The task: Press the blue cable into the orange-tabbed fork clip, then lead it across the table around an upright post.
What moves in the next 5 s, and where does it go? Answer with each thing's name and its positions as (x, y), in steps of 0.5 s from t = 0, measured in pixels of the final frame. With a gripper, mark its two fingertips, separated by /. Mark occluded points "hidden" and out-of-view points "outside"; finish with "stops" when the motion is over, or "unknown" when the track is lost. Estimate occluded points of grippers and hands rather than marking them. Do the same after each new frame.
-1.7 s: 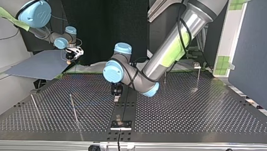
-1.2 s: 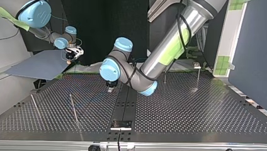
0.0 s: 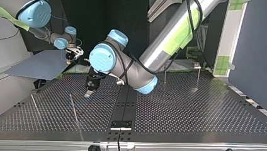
right gripper: (86, 97)/(88, 89) (90, 96)/(91, 88) (94, 96)/(94, 88) (93, 97)/(94, 89) (100, 100)/(100, 92) (119, 107)/(115, 98) (130, 105)/(124, 97) (120, 89)/(116, 82) (111, 73)/(108, 67) (103, 66)/(101, 60) (98, 73)/(95, 66)

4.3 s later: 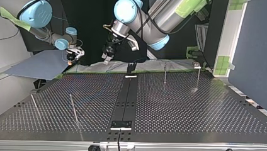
right gripper: (106, 64)/(103, 58) (100, 70)/(97, 64) (95, 77)/(91, 70) (93, 84)/(88, 77) (88, 91)/(82, 84) (86, 99)/(80, 92) (91, 96)/(86, 90) (96, 98)/(91, 92) (99, 97)/(93, 92) (104, 98)/(99, 92) (107, 92)/(103, 88)

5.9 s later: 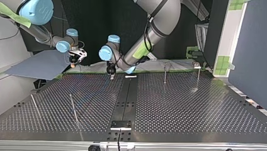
blue cable: (101, 88) (101, 88) (101, 88) (101, 88) (101, 88) (101, 88) (101, 88) (101, 88) (102, 88) (108, 89) (111, 87)
right gripper: (112, 79)/(111, 77) (119, 76)/(118, 74) (126, 74)/(125, 72) (133, 71)/(132, 69) (139, 67)/(139, 66) (141, 66)/(141, 64) (142, 65)/(142, 64) (144, 65)/(144, 63) (149, 63)/(149, 62) (156, 60)/(155, 59) (162, 59)/(161, 58)

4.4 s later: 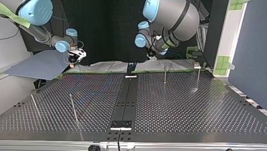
blue cable: (107, 89) (111, 88) (114, 87) (115, 87) (116, 86) (116, 86) (116, 86) (117, 87) (119, 87) (121, 88) (121, 89)
right gripper: (155, 60)/(154, 59) (161, 59)/(160, 58) (167, 59)/(166, 58) (170, 61)/(169, 59) (173, 62)/(172, 60) (171, 60)/(170, 58) (171, 62)/(171, 61) (172, 64)/(171, 63) (176, 64)/(175, 63) (181, 65)/(180, 64) (176, 66)/(176, 65)

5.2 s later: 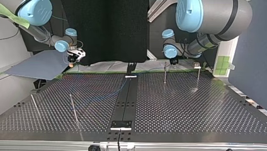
right gripper: (175, 67)/(174, 65) (173, 66)/(173, 65) (174, 65)/(174, 64) (175, 64)/(173, 63) (174, 63)/(171, 62) (172, 61)/(169, 60) (172, 62)/(169, 60) (171, 63)/(168, 61) (167, 59)/(165, 57) stops

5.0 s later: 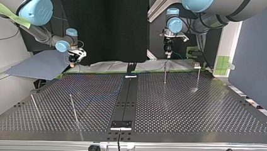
right gripper: (169, 58)/(167, 56) (169, 58)/(167, 56) (169, 58)/(167, 56) (169, 59)/(167, 56) (167, 59)/(165, 56) (164, 53)/(162, 49) (163, 47)/(159, 44) (160, 43)/(156, 42) (159, 40)/(154, 39) stops

